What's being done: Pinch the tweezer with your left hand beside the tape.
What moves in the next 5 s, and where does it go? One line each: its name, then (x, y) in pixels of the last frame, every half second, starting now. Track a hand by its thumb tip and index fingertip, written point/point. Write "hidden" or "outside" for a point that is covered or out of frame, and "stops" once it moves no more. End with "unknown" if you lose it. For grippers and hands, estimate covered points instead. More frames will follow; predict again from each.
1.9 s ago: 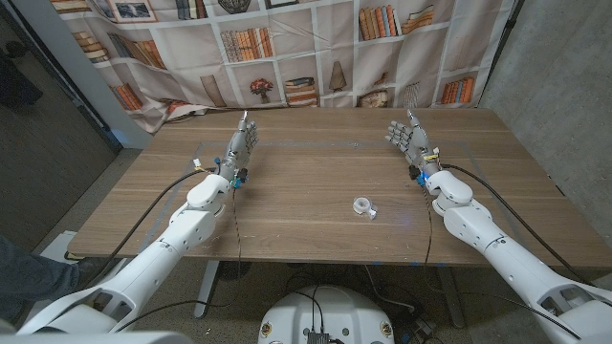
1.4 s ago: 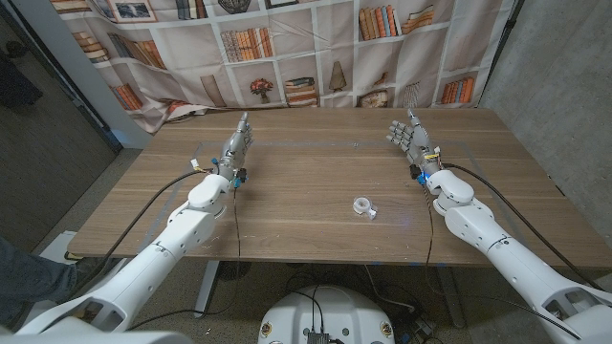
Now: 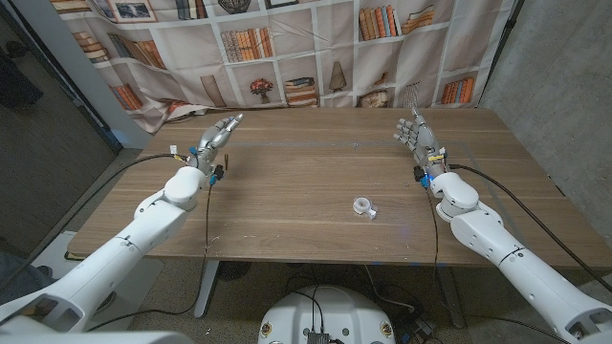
left robot hand: (242, 115)/(231, 118) (241, 116)/(226, 117) (236, 119)/(217, 120) (231, 122)/(209, 125) (227, 125)/(201, 129) (224, 129)/(195, 131) (225, 135)/(194, 132) (223, 143)/(194, 134) (222, 149)/(193, 137) (221, 153)/(192, 140) (220, 156)/(190, 143)
right robot hand: (414, 107)/(400, 120) (421, 106)/(407, 118) (424, 107)/(410, 120) (426, 110)/(412, 123) (428, 113)/(413, 126) (429, 116)/(415, 129) stops

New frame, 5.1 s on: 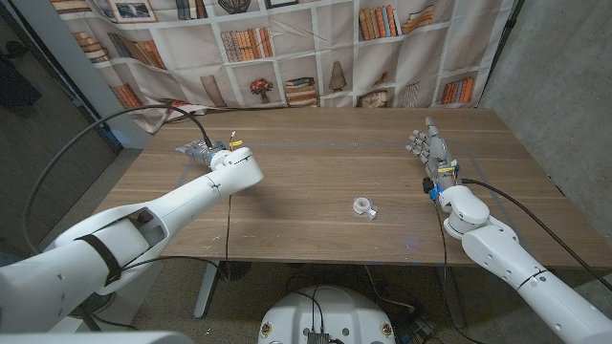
left robot hand: (220, 157)/(189, 143) (219, 155)/(189, 139) (218, 153)/(188, 134) (217, 151)/(187, 129) (218, 154)/(189, 133) (219, 157)/(191, 136) (220, 161)/(192, 140) (222, 163)/(195, 140) (224, 165)/(198, 141) (224, 168)/(202, 145) (223, 169)/(210, 153)

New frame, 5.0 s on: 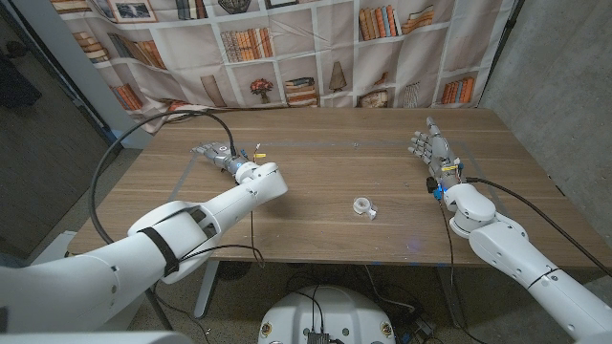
black tweezers: hidden hidden hidden hidden hidden (241, 129) (245, 125) (244, 127) (243, 131) (241, 136) (239, 142)
left robot hand: (223, 169)/(210, 153) (225, 167)/(217, 157) (226, 163)/(220, 156) (230, 153)/(223, 146) (235, 137)/(230, 132) (241, 125)/(237, 123) (245, 121)/(240, 119) (244, 123)/(239, 121) (243, 126)/(238, 125) (242, 132)/(237, 130) (240, 139)/(235, 136)

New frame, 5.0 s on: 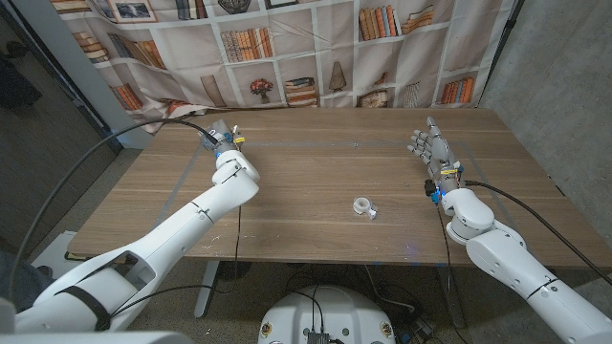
left robot hand: (240, 139)/(235, 136) (240, 143)/(234, 140) (240, 146)/(235, 144) (242, 152)/(236, 148) (243, 155)/(237, 152) (244, 158)/(238, 155) (247, 160)/(239, 155) (249, 159)/(237, 149) (250, 156)/(235, 142) (250, 150)/(233, 135) (250, 136)/(230, 126)

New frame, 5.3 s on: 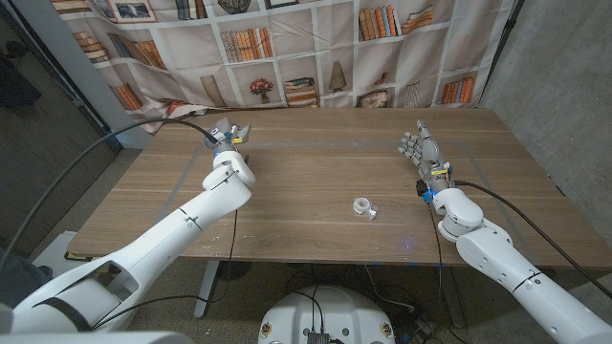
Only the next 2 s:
left robot hand: (250, 126)/(228, 119) (260, 120)/(245, 127) (259, 101)/(259, 113) (253, 94)/(261, 106) (250, 96)/(261, 108)
right robot hand: (419, 120)/(405, 134) (419, 121)/(405, 134) (418, 121)/(404, 133) (415, 116)/(401, 128) (411, 109)/(395, 122)

